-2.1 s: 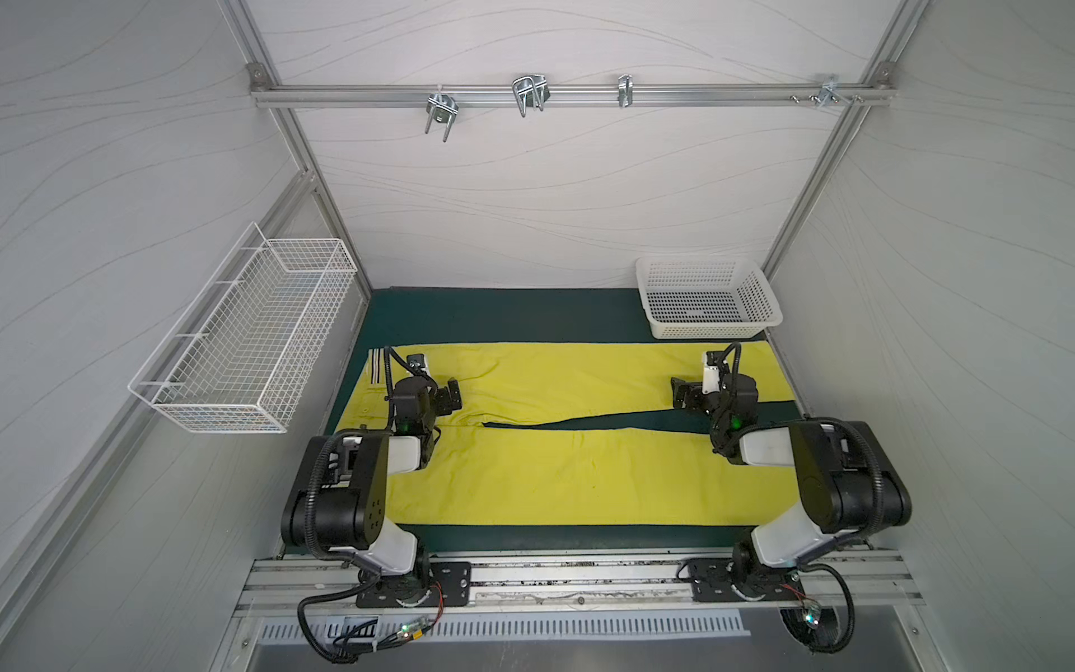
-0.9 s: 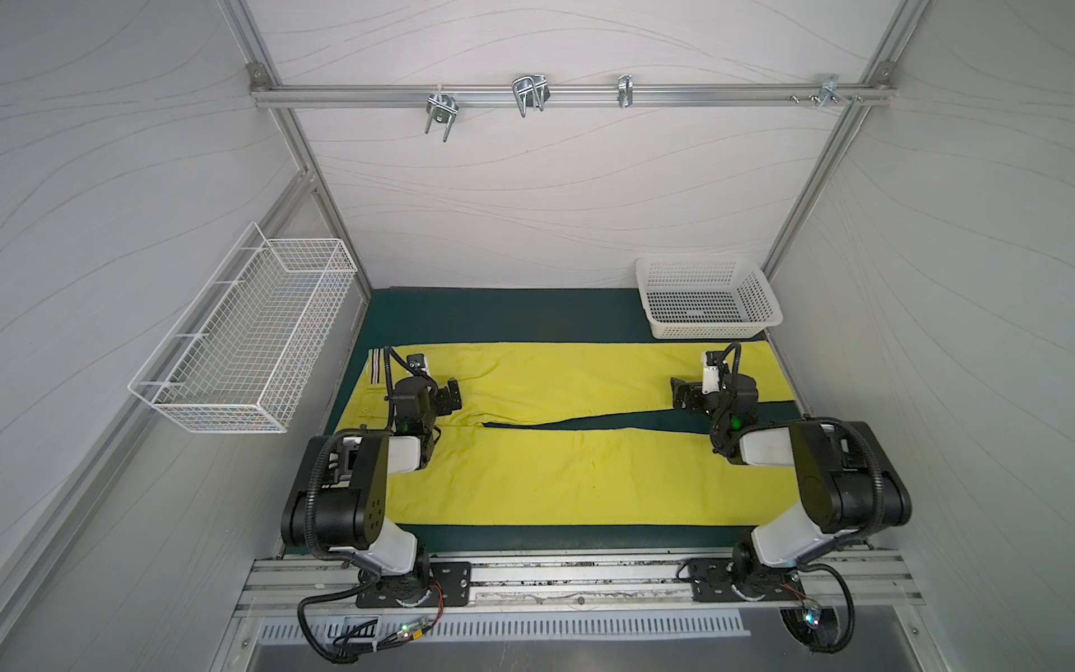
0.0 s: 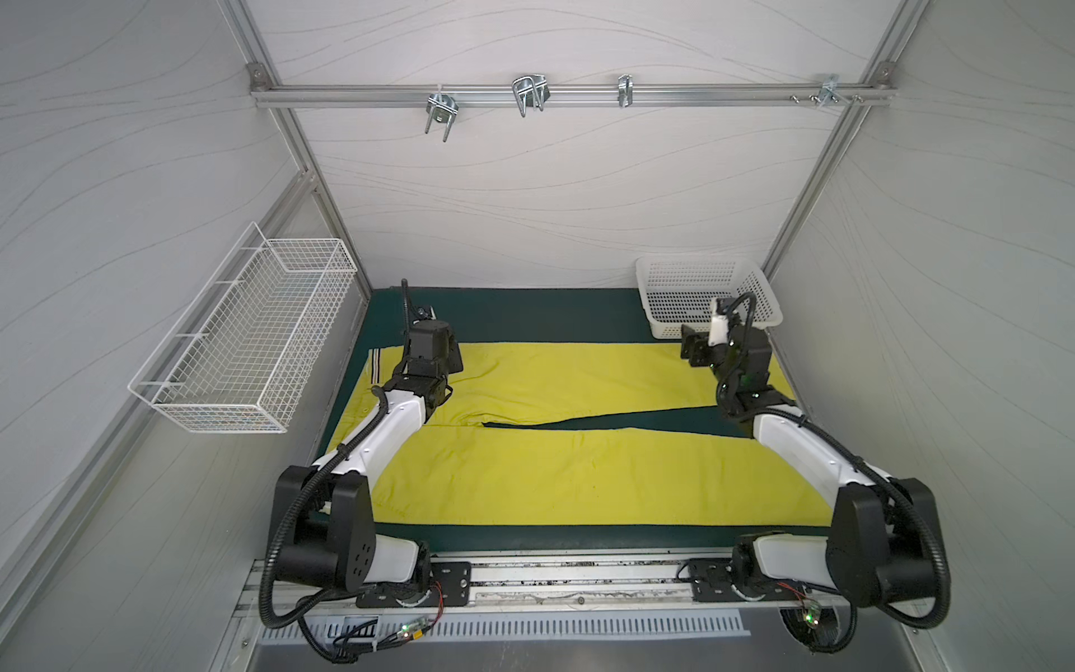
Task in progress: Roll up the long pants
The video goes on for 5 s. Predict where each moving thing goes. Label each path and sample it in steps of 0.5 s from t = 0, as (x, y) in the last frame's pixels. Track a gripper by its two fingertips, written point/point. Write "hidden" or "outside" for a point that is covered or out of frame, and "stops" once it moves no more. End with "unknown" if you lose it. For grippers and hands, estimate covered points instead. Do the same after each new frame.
robot's left gripper: (428, 348)/(447, 344) (403, 365)/(419, 358) (404, 366)/(415, 360) (380, 355)/(391, 348) (374, 362)/(388, 354) (368, 371)/(381, 366) (366, 357)/(381, 351) (369, 352)/(384, 346) (382, 353)/(382, 353) (386, 355)/(387, 355) (405, 344)/(405, 344)
robot's right gripper: (684, 328)/(719, 327) (729, 339)/(756, 353) (719, 343)/(740, 358) (717, 341)/(736, 358) (715, 349)/(733, 365) (711, 350)/(728, 366) (710, 347)/(726, 364) (709, 346)/(725, 362) (708, 347)/(723, 363) (711, 348)/(726, 363) (721, 350)/(739, 364)

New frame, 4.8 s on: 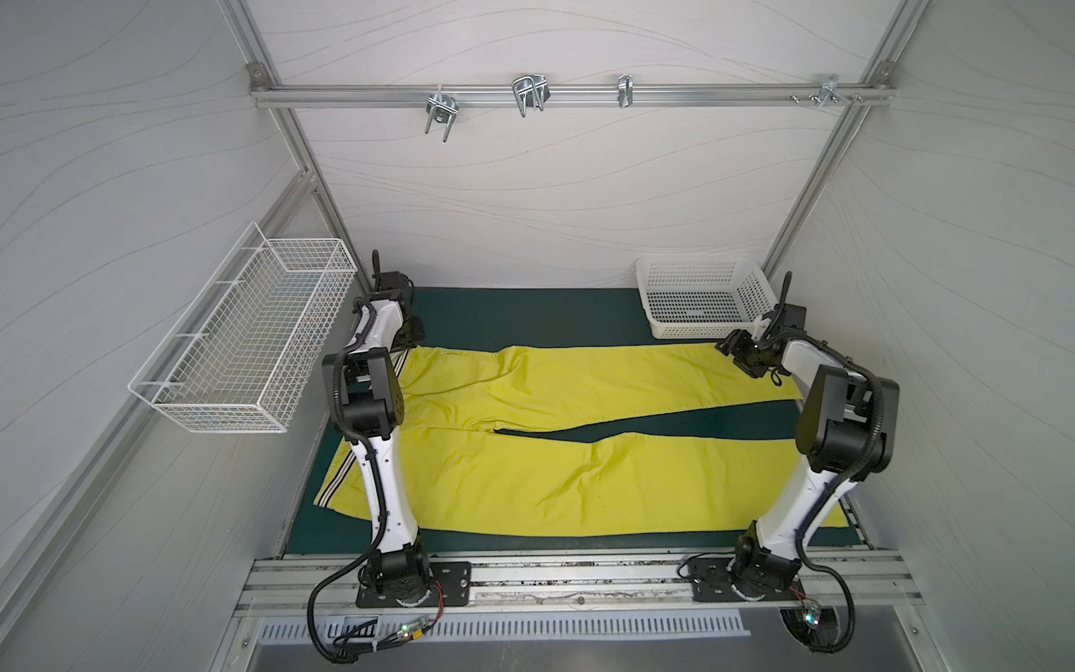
yellow long pants: (564, 444) (564, 442) (564, 442) (564, 442) (564, 442) (565, 442) (567, 442) (579, 425) (587, 398) (589, 385) (586, 377)
robot's left gripper: (406, 346)/(406, 346) (394, 334)/(395, 334) (394, 332)/(395, 332) (395, 332)/(395, 332) (394, 333)/(395, 333) (394, 333)/(394, 332) (402, 332)/(402, 332) (428, 297)/(428, 297) (455, 261)/(455, 261) (459, 234)/(459, 234) (446, 232)/(446, 231)
robot's right gripper: (718, 346)/(735, 360) (741, 340)/(762, 353) (749, 337)/(771, 347) (765, 349)/(788, 360) (765, 346)/(787, 358) (765, 342)/(774, 348) (776, 359)/(776, 359) (796, 338)/(797, 339) (834, 317)/(835, 318) (837, 321)/(838, 322) (803, 333)/(804, 333)

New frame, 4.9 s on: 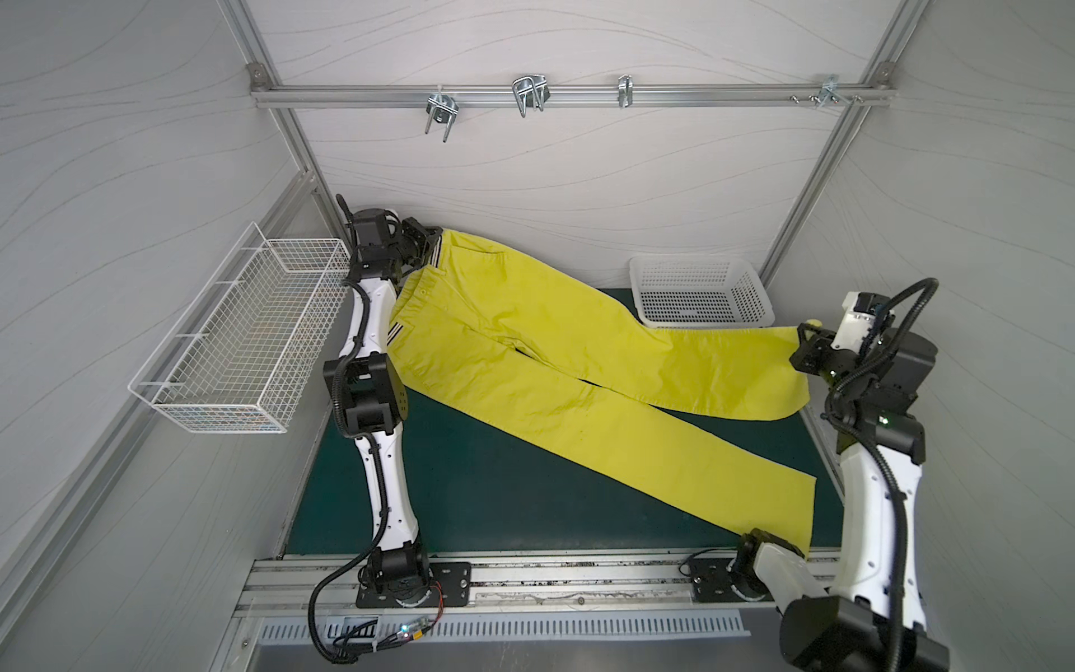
yellow long pants: (584, 376) (593, 381) (593, 381) (606, 374) (614, 374) (612, 386) (616, 394) (621, 400) (606, 394) (602, 388) (598, 388)
robot's left gripper: (443, 229)/(444, 228) (461, 236)/(461, 235) (467, 224)/(467, 224) (476, 219)/(476, 219) (473, 220)/(473, 220) (450, 250)/(450, 250) (445, 269)/(445, 269) (435, 280)/(435, 280) (437, 253)/(437, 253) (431, 245)/(431, 245) (460, 234)/(460, 233)
robot's right gripper: (802, 326)/(803, 326) (839, 348)/(840, 348) (816, 360)/(817, 361) (837, 351)/(839, 352) (810, 341)/(812, 341) (752, 374)/(753, 374) (776, 381)/(777, 381) (804, 384)/(806, 384) (811, 370)/(813, 370) (836, 353)/(838, 353) (825, 363)/(827, 364)

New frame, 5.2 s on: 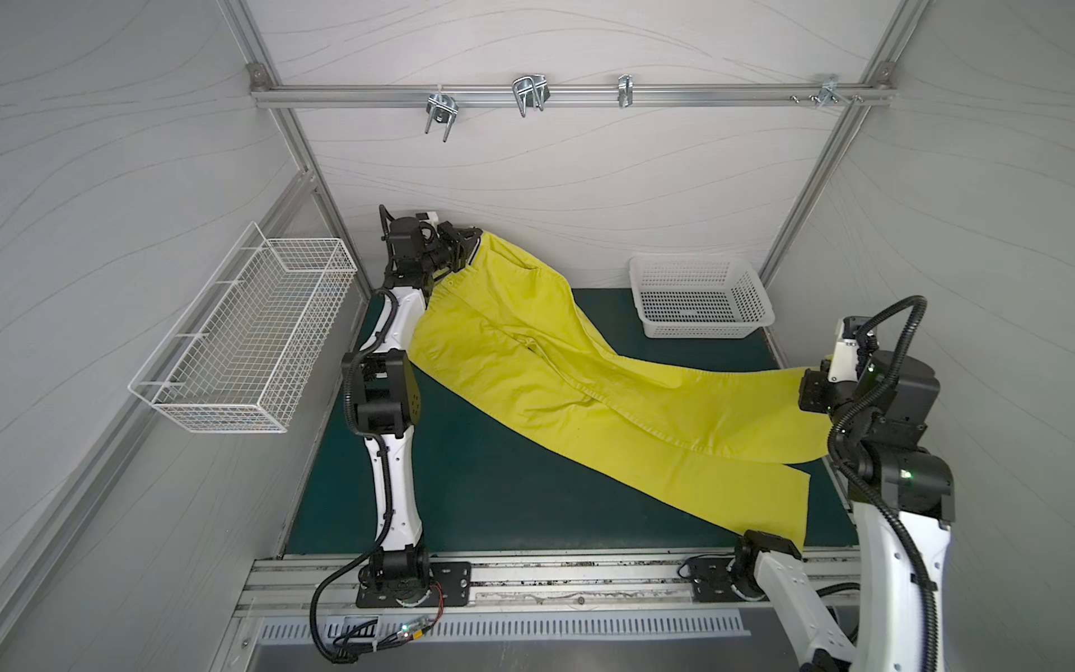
yellow long pants: (596, 388) (610, 391) (601, 398) (605, 393) (612, 390) (610, 399) (611, 400) (620, 386) (611, 400) (610, 405) (610, 418)
robot's left gripper: (480, 230)/(480, 230) (436, 243)/(436, 243) (432, 255)/(432, 255) (475, 232)/(475, 232) (484, 220)/(484, 220) (442, 251)/(442, 250) (473, 246)/(473, 246) (512, 230)/(512, 229) (450, 255)/(450, 255) (447, 272)/(447, 272) (428, 312)/(428, 312)
robot's right gripper: (824, 363)/(826, 364) (842, 371)/(844, 371) (824, 406)/(826, 406) (811, 389)/(813, 389) (850, 338)/(852, 339) (811, 407)/(813, 407) (797, 397)/(799, 397) (858, 344)/(860, 344) (797, 400)/(799, 400) (796, 428)/(798, 428) (785, 434)/(812, 436)

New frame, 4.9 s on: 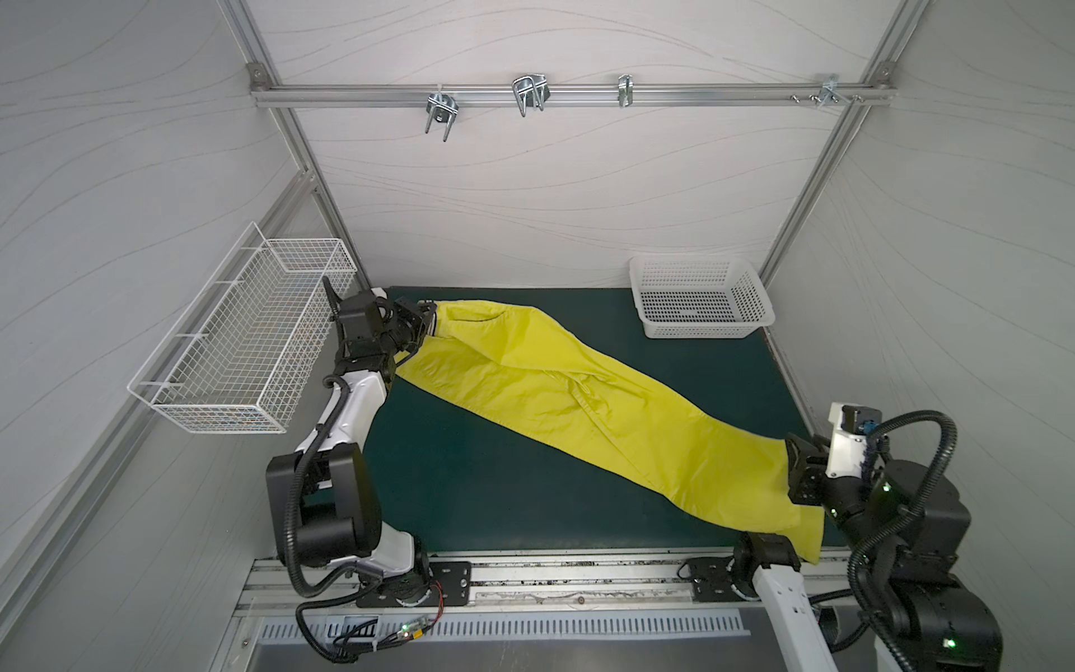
robot's left gripper: (433, 306)/(433, 305) (420, 320)/(420, 319) (407, 333)/(407, 333) (399, 340)/(399, 339) (394, 346)/(395, 345) (392, 347)/(392, 347) (393, 349)/(394, 346) (397, 349)/(400, 341) (403, 354)/(405, 345) (408, 363)/(412, 354) (430, 362)/(430, 362)
robot's right gripper: (787, 434)/(810, 436) (722, 403)/(742, 400) (622, 389)/(638, 369) (540, 373)/(548, 351) (516, 351)/(522, 331) (506, 358)/(510, 341) (505, 360)/(505, 360) (496, 399)/(496, 399) (488, 410)/(488, 410) (499, 433)/(503, 426) (548, 393)/(548, 392)

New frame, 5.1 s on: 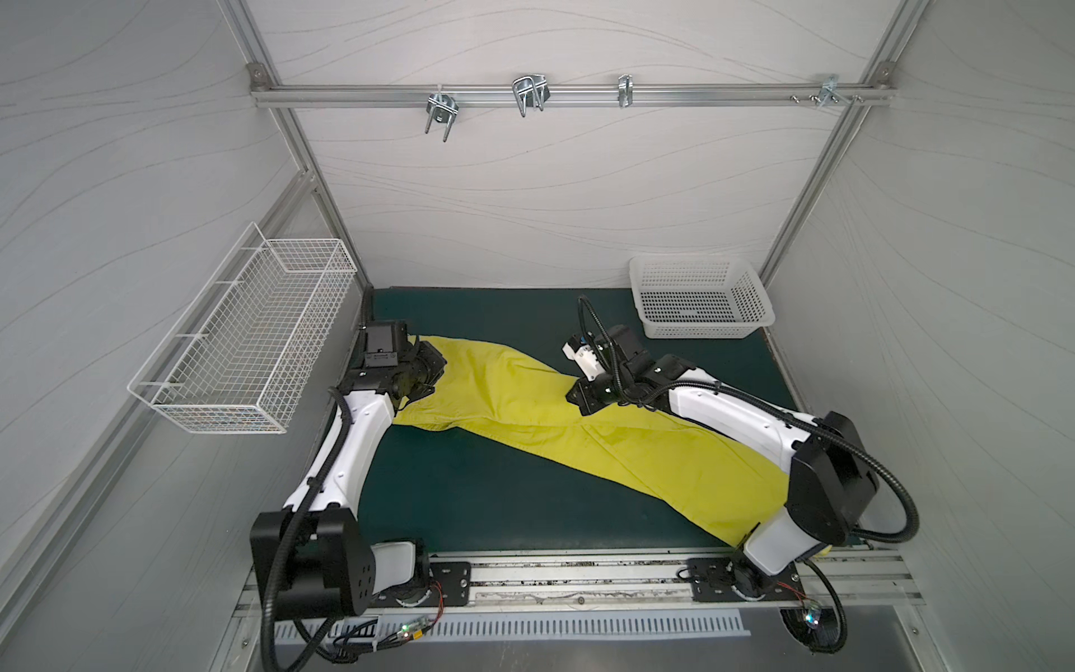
yellow long pants: (606, 433) (606, 433) (606, 433) (606, 433) (606, 433) (606, 433) (606, 432) (606, 426) (606, 416) (605, 403) (614, 394)
robot's left gripper: (440, 364)/(440, 364) (444, 383)/(444, 383) (444, 395)/(444, 395) (445, 393)/(445, 393) (440, 384)/(440, 384) (445, 385)/(445, 385) (447, 388)/(447, 388) (446, 373)/(446, 373) (444, 367)/(444, 367) (432, 362)/(432, 362) (437, 385)/(437, 385)
robot's right gripper: (566, 399)/(566, 399) (658, 452)/(658, 452) (655, 473)/(655, 473) (666, 455)/(666, 456) (698, 415)/(698, 415) (705, 476)/(705, 476) (704, 490)/(704, 490) (724, 456)/(724, 456) (723, 451)/(723, 451) (746, 415)/(746, 415) (748, 367)/(754, 373)

